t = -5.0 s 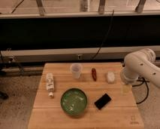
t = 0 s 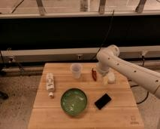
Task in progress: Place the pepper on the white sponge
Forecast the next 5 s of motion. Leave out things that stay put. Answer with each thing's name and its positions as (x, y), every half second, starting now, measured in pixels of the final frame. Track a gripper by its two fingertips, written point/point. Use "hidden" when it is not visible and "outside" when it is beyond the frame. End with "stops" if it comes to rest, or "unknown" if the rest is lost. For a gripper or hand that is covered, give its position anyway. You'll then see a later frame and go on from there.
robot's right gripper: (103, 82)/(93, 69) (100, 81)/(90, 69) (99, 81)/(89, 70) (99, 81)/(89, 70) (99, 81)/(90, 71) (99, 81)/(89, 71) (98, 78)/(87, 69) (99, 76)/(87, 69) (100, 74)/(87, 68) (99, 74)/(86, 69) (96, 74)/(89, 71)

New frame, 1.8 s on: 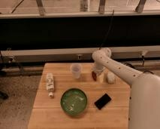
red pepper: (94, 75) (94, 75) (94, 75) (94, 75) (94, 75) (94, 75) (94, 75) (94, 74) (96, 72) (99, 71) (102, 72)
robot's right gripper: (99, 81)/(89, 70) (99, 81)/(90, 71) (99, 79)/(88, 70) (99, 76)/(86, 69) (100, 75)/(87, 68) (99, 74)/(87, 68) (97, 74)/(88, 70) (94, 72)/(92, 71) (95, 69)/(94, 69) (98, 69)/(97, 69) (101, 69)/(100, 69)

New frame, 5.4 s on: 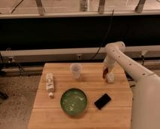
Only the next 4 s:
red pepper: (106, 73) (108, 75) (110, 76) (110, 76) (111, 76) (111, 77) (114, 82) (120, 88) (120, 88)
robot's right gripper: (105, 71)/(104, 70) (108, 73)/(107, 72) (108, 74)/(107, 73) (111, 75)/(106, 73) (112, 76)/(106, 73) (116, 77)/(104, 72) (118, 77)/(103, 71) (118, 78)/(104, 72) (121, 81)/(106, 74)

